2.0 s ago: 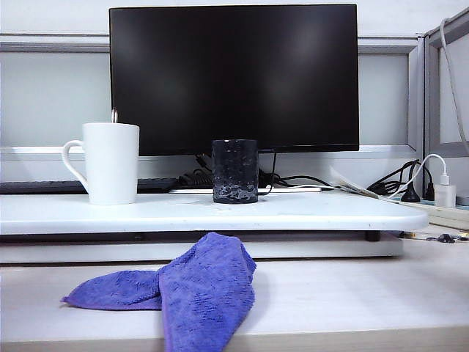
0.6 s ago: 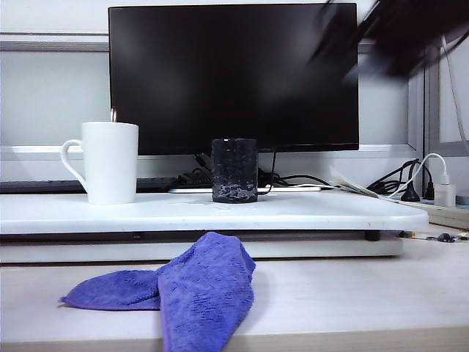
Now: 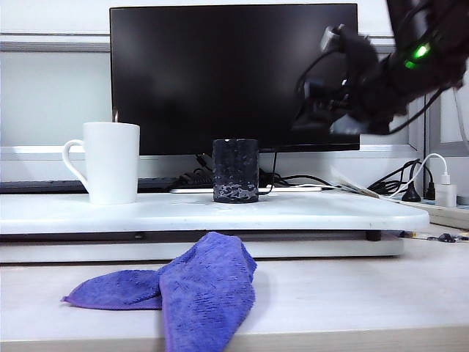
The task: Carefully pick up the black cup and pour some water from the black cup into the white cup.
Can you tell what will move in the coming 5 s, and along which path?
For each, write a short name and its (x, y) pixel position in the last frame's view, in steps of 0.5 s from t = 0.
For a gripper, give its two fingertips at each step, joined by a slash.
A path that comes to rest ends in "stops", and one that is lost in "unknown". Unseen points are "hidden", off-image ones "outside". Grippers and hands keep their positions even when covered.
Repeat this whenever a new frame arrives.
black cup: (236, 171) (235, 171) (234, 171) (234, 170) (238, 170) (241, 170) (241, 169) (228, 137) (203, 87) (189, 87) (172, 95)
robot's left gripper: outside (70, 117)/(111, 92) (85, 108)/(126, 85) (85, 106)/(126, 84) (82, 106)/(124, 85) (82, 105)/(124, 85) (82, 105)/(124, 85) (78, 83)/(119, 64) (59, 82)/(105, 67) (59, 84)/(104, 70) (51, 82)/(98, 67)
robot's right gripper: (294, 126)/(330, 132) (258, 151)/(293, 156) (259, 150)/(293, 152) (263, 178)/(289, 178) (270, 162)/(278, 162) (273, 159)/(275, 159) (272, 155)/(274, 156) (254, 121)/(256, 121) (232, 78)/(233, 78) (217, 64)/(218, 64) (204, 77)/(205, 77)

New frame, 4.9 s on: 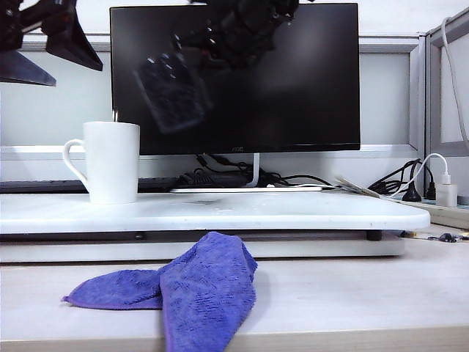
black cup: (172, 94) (173, 99) (180, 105) (172, 96) (162, 99) (163, 106) (167, 111) (169, 111) (167, 105) (164, 100) (162, 95)
robot's right gripper: (200, 75)/(201, 75) (199, 79)/(200, 79) (201, 80)/(202, 79) (197, 74)/(198, 74) (180, 72)/(182, 71) (179, 76)/(180, 75) (179, 76)/(180, 75) (179, 77)/(180, 76) (175, 70)/(176, 69) (171, 65)/(172, 64) (169, 60)/(170, 59)

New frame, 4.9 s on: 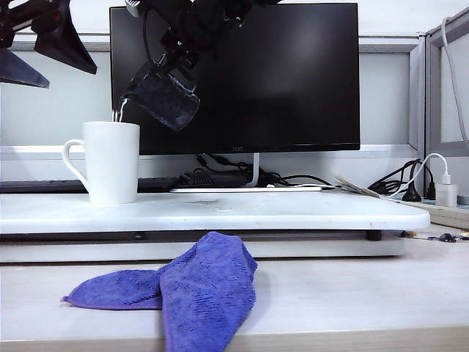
robot's left gripper: (47, 83)/(94, 70) (47, 83)/(94, 70) (47, 83)/(94, 70) (46, 84)/(93, 71) (45, 85)/(92, 72) (45, 85)/(92, 72) (45, 84)/(92, 71) (42, 76)/(90, 62) (39, 64)/(87, 47) (37, 50)/(85, 31) (40, 44)/(88, 21)
robot's right gripper: (170, 60)/(170, 59) (168, 56)/(169, 55) (168, 59)/(169, 58) (167, 63)/(168, 62) (168, 68)/(169, 67) (172, 69)/(173, 68) (195, 85)/(197, 85) (200, 84)/(202, 84) outside outside outside

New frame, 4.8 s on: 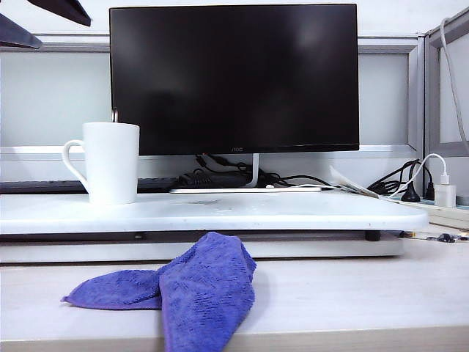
black cup: hidden hidden hidden (283, 47) (253, 129) (254, 149) (258, 162) (257, 170) (254, 171) stops
robot's left gripper: (40, 44)/(88, 21) (40, 44)/(88, 21) (43, 45)/(90, 21) (42, 49)/(89, 26) (42, 51)/(89, 30) (41, 57)/(87, 38) (41, 56)/(87, 39) (40, 57)/(87, 40) (40, 57)/(87, 40) (36, 4)/outside outside
robot's right gripper: outside outside outside (324, 33)/(326, 34) (286, 117)/(287, 118) (280, 133)/(282, 134) (290, 156)/(291, 156) (284, 151)/(299, 153) (278, 147)/(304, 150) (298, 19)/(326, 23) outside

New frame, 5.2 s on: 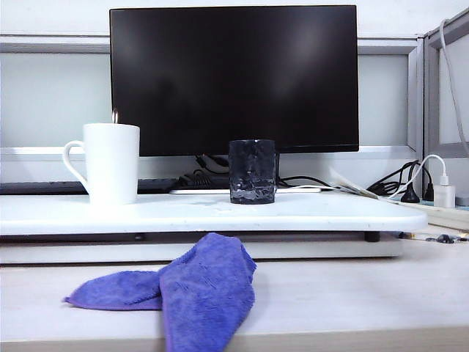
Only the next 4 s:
robot's right gripper: outside outside (444, 69)/(461, 79) outside outside outside outside outside outside

